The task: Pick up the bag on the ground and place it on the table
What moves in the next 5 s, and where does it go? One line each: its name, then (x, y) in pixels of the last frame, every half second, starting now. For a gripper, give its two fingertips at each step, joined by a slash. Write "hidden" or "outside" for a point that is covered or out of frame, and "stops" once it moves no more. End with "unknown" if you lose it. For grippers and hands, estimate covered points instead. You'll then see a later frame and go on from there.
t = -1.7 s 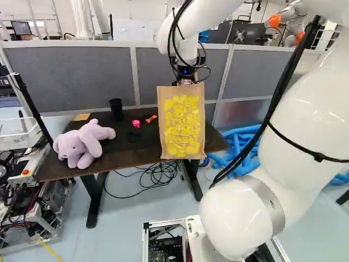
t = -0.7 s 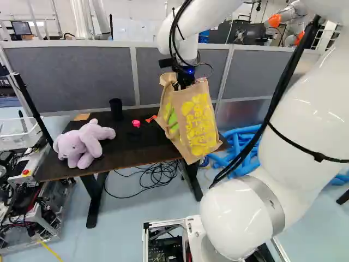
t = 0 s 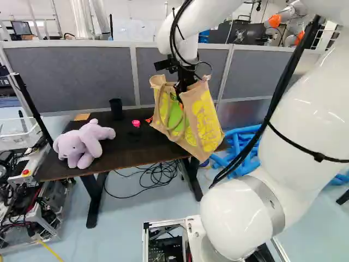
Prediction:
tan tote bag with yellow print: (187, 118) (187, 118) (186, 118) (182, 118) (180, 121) (179, 124) stops
robot's right gripper: (184, 110)/(185, 109) (184, 110)/(185, 109) (183, 111)/(185, 110) (180, 112)/(182, 112) (177, 115)/(179, 114) (176, 118)/(179, 117) (169, 119)/(185, 111) (168, 117)/(186, 108) (168, 111)/(187, 102) (169, 106)/(188, 97) (171, 102)/(192, 93)

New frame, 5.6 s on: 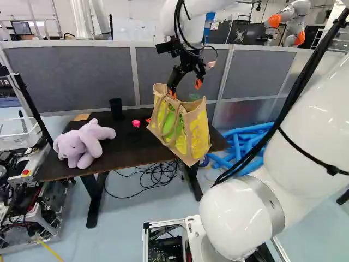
tan tote bag with yellow print: (179, 125) (179, 125) (178, 120) (176, 113) (175, 106) (173, 100) (173, 97) stops
robot's right gripper: (175, 98)/(196, 89) (175, 98)/(196, 88) (175, 98)/(196, 88) (175, 98)/(196, 88) (175, 98)/(196, 88) (175, 98)/(196, 88) (175, 98)/(196, 88) (175, 98)/(196, 88) (174, 99)/(196, 90) (173, 101)/(194, 92) (172, 105)/(193, 96)

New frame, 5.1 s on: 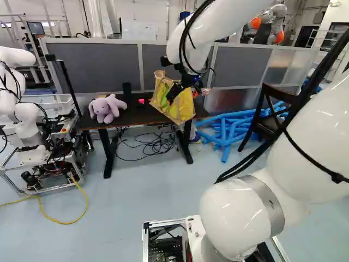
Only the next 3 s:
robot's right gripper: (171, 105)/(193, 97) (171, 109)/(192, 102) (172, 112)/(193, 107) (174, 114)/(196, 111) (177, 116)/(199, 114) (179, 117)/(202, 115) (180, 117)/(204, 116)

